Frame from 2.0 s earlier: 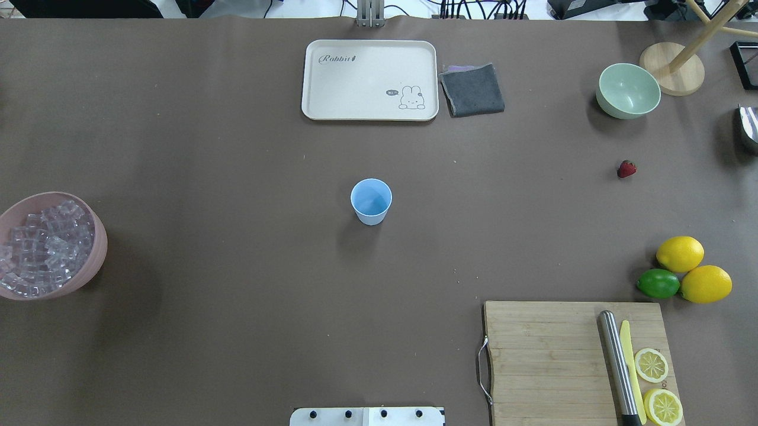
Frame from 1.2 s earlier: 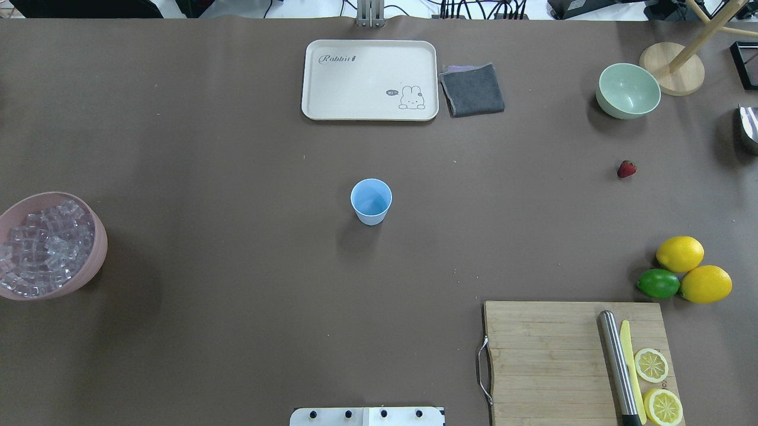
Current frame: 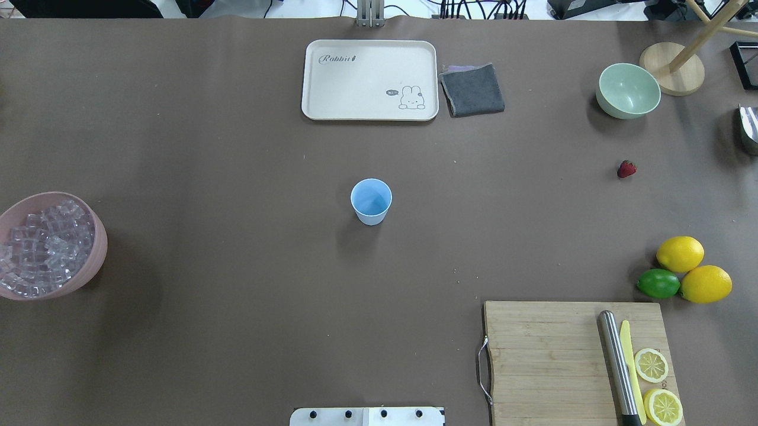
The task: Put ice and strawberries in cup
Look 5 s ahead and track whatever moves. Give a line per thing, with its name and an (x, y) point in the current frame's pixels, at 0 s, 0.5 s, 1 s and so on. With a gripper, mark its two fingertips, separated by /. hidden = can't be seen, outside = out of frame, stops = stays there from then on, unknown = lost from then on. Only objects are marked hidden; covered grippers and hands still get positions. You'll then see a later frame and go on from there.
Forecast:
robot's left gripper: outside outside outside outside outside/(27, 185) (10, 209)/(54, 218) (36, 225)/(76, 237) (39, 237)/(74, 249) (41, 243)/(76, 255) (46, 244)/(78, 255) (52, 245)/(78, 254)

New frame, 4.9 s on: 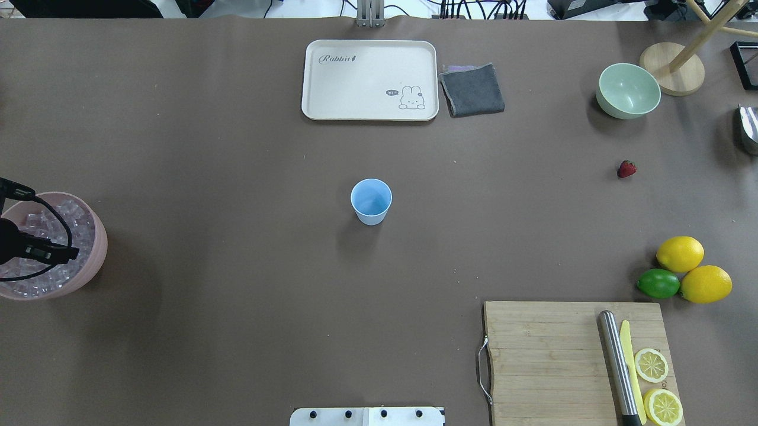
clear ice cube: hidden (68, 254) (67, 253) (57, 237) (91, 185) (197, 168) (310, 182) (342, 191) (371, 199) stops
robot's left gripper: (51, 245)/(78, 254) (60, 244)/(79, 251) (59, 243)/(78, 250) (48, 225)/(66, 232) (83, 177)/(99, 183) (200, 165)/(217, 167) (304, 177)/(322, 177) (347, 182)/(366, 181) (364, 195)/(383, 194) (362, 191)/(381, 189) (358, 188)/(378, 186)

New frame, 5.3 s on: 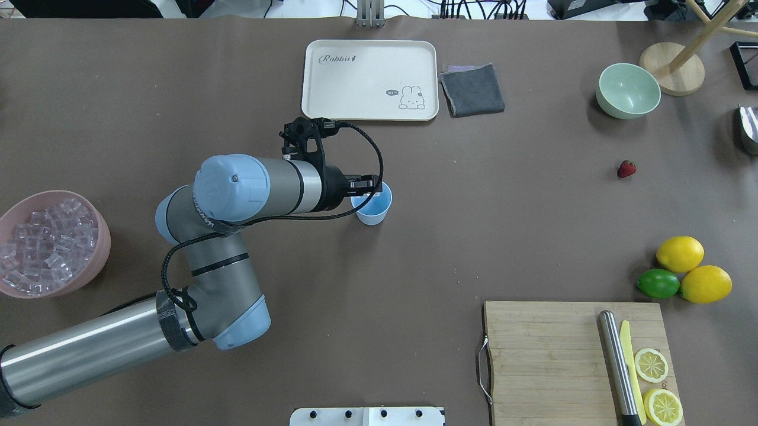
robot's left gripper: (360, 186)/(379, 185) (350, 186)/(389, 182) (314, 181)/(355, 175) (224, 179)/(269, 181) (124, 178)/(168, 187) (52, 188)/(93, 200) (20, 212)/(60, 225) (31, 223)/(64, 235) (45, 234)/(73, 246) (50, 244)/(78, 256) (43, 251)/(71, 263)

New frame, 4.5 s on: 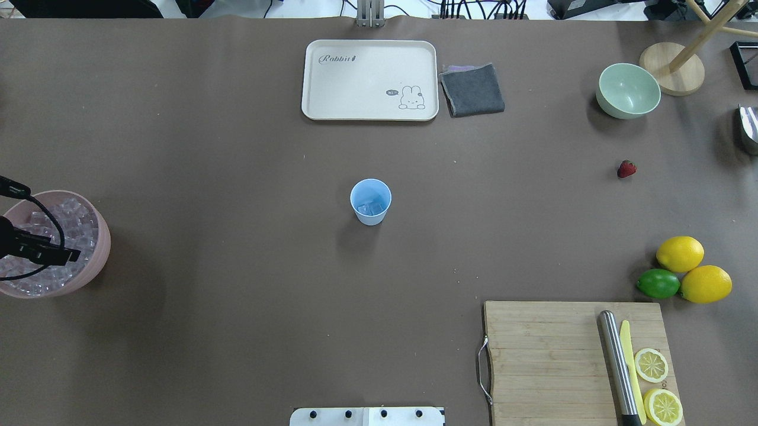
clear ice cube: hidden (65, 260) (65, 260) (65, 260) (64, 258) (81, 229) (127, 188) (227, 172) (319, 178) (357, 184) (369, 187)
robot's left gripper: (50, 243)/(78, 256) (43, 251)/(71, 263) (51, 258)/(73, 268) (57, 260)/(71, 267) (60, 262)/(70, 267) (64, 242)/(73, 246) (124, 191)/(133, 193) (217, 180)/(227, 179) (316, 187)/(327, 186) (352, 190)/(363, 188) (361, 190)/(372, 189)

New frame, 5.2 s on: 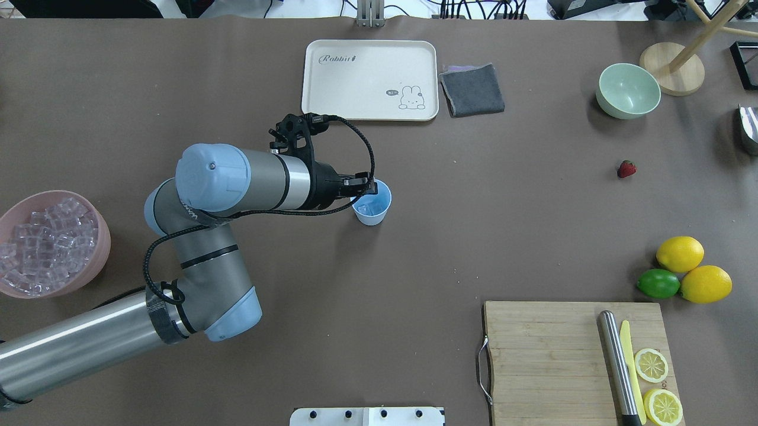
robot's left gripper: (364, 190)/(375, 188) (376, 194)/(387, 192) (366, 183)/(377, 182) (361, 182)/(377, 181) (340, 181)/(379, 177) (221, 148)/(260, 143) (24, 122)/(63, 131) outside outside outside outside
robot's right gripper: outside outside outside outside outside outside (703, 154)/(751, 160) (633, 154)/(679, 159) (610, 156)/(652, 159) (612, 162)/(653, 164) (608, 170)/(645, 172)

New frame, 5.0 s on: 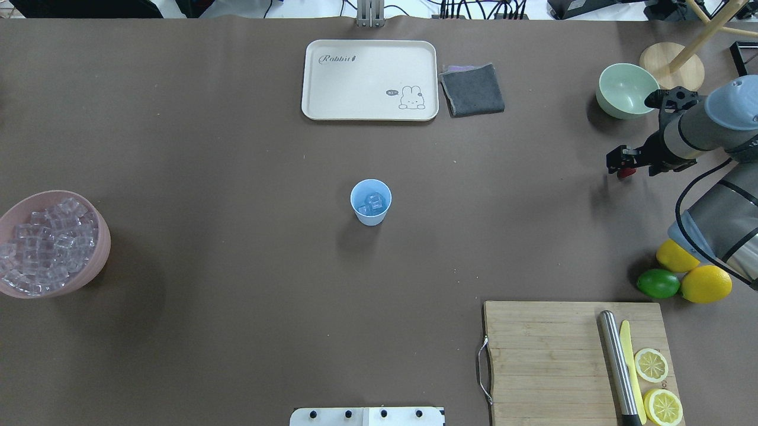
red strawberry: (627, 169) (627, 170) hidden hidden hidden hidden hidden hidden (362, 207) stops
robot's right gripper: (608, 170)/(645, 172) (609, 172)/(643, 174) (612, 172)/(626, 172) (585, 149)/(599, 150) (503, 147)/(517, 148) (411, 165)/(426, 167) (366, 188)/(382, 190) (357, 202)/(373, 204) (343, 200)/(386, 205) (388, 187)/(435, 197) (494, 151)/(543, 154)

